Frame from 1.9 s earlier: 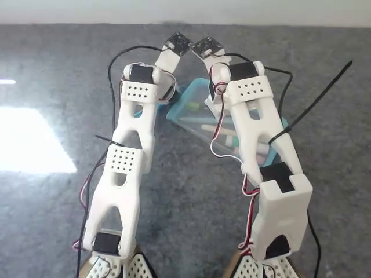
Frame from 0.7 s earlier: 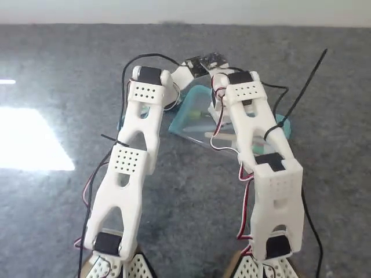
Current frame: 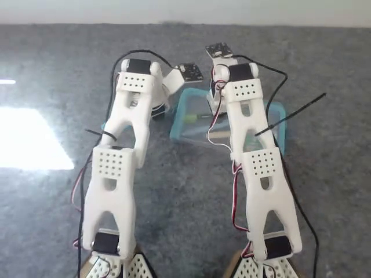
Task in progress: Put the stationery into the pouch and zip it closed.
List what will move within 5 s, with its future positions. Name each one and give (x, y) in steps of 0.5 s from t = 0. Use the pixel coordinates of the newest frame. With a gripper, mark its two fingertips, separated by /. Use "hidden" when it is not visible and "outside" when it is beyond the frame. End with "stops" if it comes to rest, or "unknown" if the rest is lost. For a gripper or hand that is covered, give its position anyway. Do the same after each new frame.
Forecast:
translucent pouch with teal zipper: (228, 122) (230, 124) (229, 127) (226, 132) (222, 134) (211, 120) (198, 112) (191, 132) (193, 136) (198, 145) (198, 142)
left gripper: (148, 117)/(151, 120) (147, 126)/(148, 130) (145, 127)/(147, 131) (143, 142)/(144, 146) (138, 141)/(138, 145) (127, 113)/(129, 116) (116, 98)/(120, 101) (118, 138)/(121, 142) (121, 146)/(123, 150) (121, 143)/(123, 147) (121, 140)/(124, 144)
right gripper: (219, 118)/(230, 115) (218, 119)/(229, 116) (214, 120)/(225, 116) (209, 123)/(220, 118) (206, 123)/(216, 119) (205, 118)/(216, 113) (205, 115)/(217, 109) (203, 117)/(214, 111) (174, 104)/(188, 97) (183, 123)/(194, 115) (189, 110)/(200, 101)

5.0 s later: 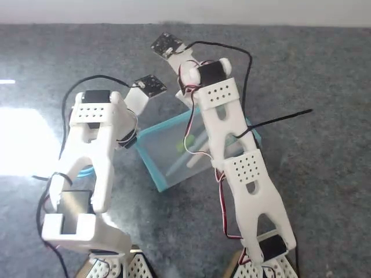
translucent pouch with teal zipper: (198, 142) (199, 142) (199, 142) (199, 142) (185, 147) (177, 143) (172, 133) (171, 127) (163, 119) (140, 103) (129, 89)
left gripper: (121, 140)/(124, 144) (125, 144)/(128, 147) (125, 141)/(128, 145) (125, 141)/(128, 145) (123, 122)/(127, 125) (120, 107)/(124, 108) (115, 93)/(120, 94) (114, 80)/(119, 82) (110, 66)/(116, 67) (102, 44)/(109, 45) (98, 33)/(106, 34)
right gripper: (189, 110)/(200, 101) (183, 120)/(194, 112) (184, 118)/(195, 112) (181, 114)/(194, 108) (187, 119)/(199, 112) (192, 118)/(203, 111) (195, 113)/(208, 106) (190, 102)/(204, 95) (187, 96)/(202, 88) (193, 94)/(210, 85) (185, 100)/(202, 90)

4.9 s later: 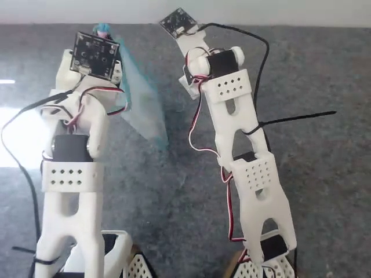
translucent pouch with teal zipper: (129, 92) (130, 81) (117, 71) (111, 64) (153, 75) (212, 95) (177, 72) (164, 72) (160, 80) (157, 89) (153, 86)
left gripper: (99, 35)/(106, 36) (98, 27)/(106, 28) (90, 14)/(99, 15) (90, 3)/(99, 5) (138, 6)/(146, 10) (187, 28)/(194, 34) (162, 15)/(170, 19) (151, 17)/(159, 20) (147, 25)/(156, 27) (143, 33)/(152, 35) (137, 25)/(147, 27)
right gripper: (191, 97)/(208, 87) (161, 111)/(179, 100) (144, 112)/(165, 101) (145, 105)/(171, 94) (220, 74)/(251, 67) (295, 85)/(323, 75) (261, 89)/(296, 76) (233, 90)/(267, 76) (212, 90)/(244, 76) (191, 90)/(221, 77) (183, 82)/(214, 69)

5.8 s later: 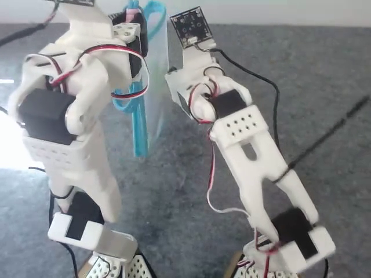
translucent pouch with teal zipper: (148, 81) (147, 73) (149, 64) (147, 60) (150, 61) (157, 63) (162, 67) (165, 74) (156, 77) (148, 80) (142, 79)
left gripper: (128, 13)/(138, 13) (126, 3)/(136, 4) (128, 0)/(138, 0) (135, 0)/(144, 0) (138, 0)/(147, 0) (140, 0)/(149, 0) (144, 0)/(154, 0) (143, 2)/(152, 3) (137, 9)/(147, 9) (130, 15)/(141, 15) (126, 15)/(136, 17)
right gripper: (170, 69)/(203, 57) (179, 114)/(212, 94) (171, 135)/(201, 109) (165, 132)/(193, 105) (160, 128)/(186, 103) (166, 107)/(194, 88) (195, 73)/(228, 64) (210, 75)/(243, 70) (219, 83)/(253, 77) (228, 91)/(262, 84) (229, 99)/(263, 89)

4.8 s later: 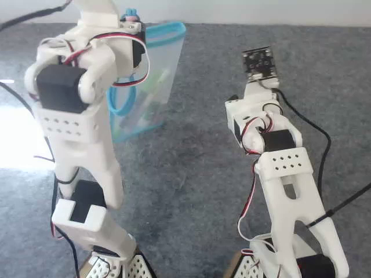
translucent pouch with teal zipper: (143, 82) (141, 75) (167, 80) (148, 79) (164, 76) (175, 85) (172, 92) (171, 97) (175, 103) (173, 118) (171, 134)
left gripper: (126, 19)/(137, 19) (126, 10)/(135, 14) (142, 15)/(150, 21) (137, 23)/(144, 30) (147, 25)/(154, 31) (164, 31)/(172, 36) (165, 44)/(173, 49) (166, 53)/(173, 58) (164, 52)/(171, 58) (165, 59)/(171, 68) (159, 70)/(165, 83)
right gripper: (234, 96)/(268, 88) (222, 104)/(255, 92) (222, 105)/(256, 93) (194, 116)/(233, 100) (177, 119)/(219, 97) (198, 98)/(244, 83) (200, 101)/(245, 87) (195, 111)/(239, 95) (222, 107)/(270, 94) (227, 106)/(264, 95) (214, 119)/(248, 102)

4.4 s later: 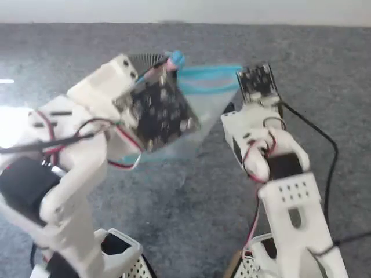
translucent pouch with teal zipper: (174, 113) (168, 136) (180, 123) (193, 111) (202, 106) (205, 113) (207, 116) (202, 118) (187, 124) (165, 129) (161, 130)
left gripper: (166, 56)/(173, 65) (158, 69)/(162, 82) (165, 76)/(176, 85) (172, 83)/(190, 88) (168, 93)/(191, 97) (145, 109)/(172, 114) (134, 117)/(162, 116) (126, 120)/(153, 116) (121, 123)/(148, 118) stops
right gripper: (230, 103)/(268, 93) (214, 119)/(248, 102) (213, 119)/(250, 102) (212, 119)/(251, 102) (231, 122)/(273, 107) (281, 128)/(325, 117) (283, 124)/(319, 121) (258, 125)/(284, 123) (231, 140)/(251, 135) (209, 149)/(227, 138) (226, 133)/(238, 122)

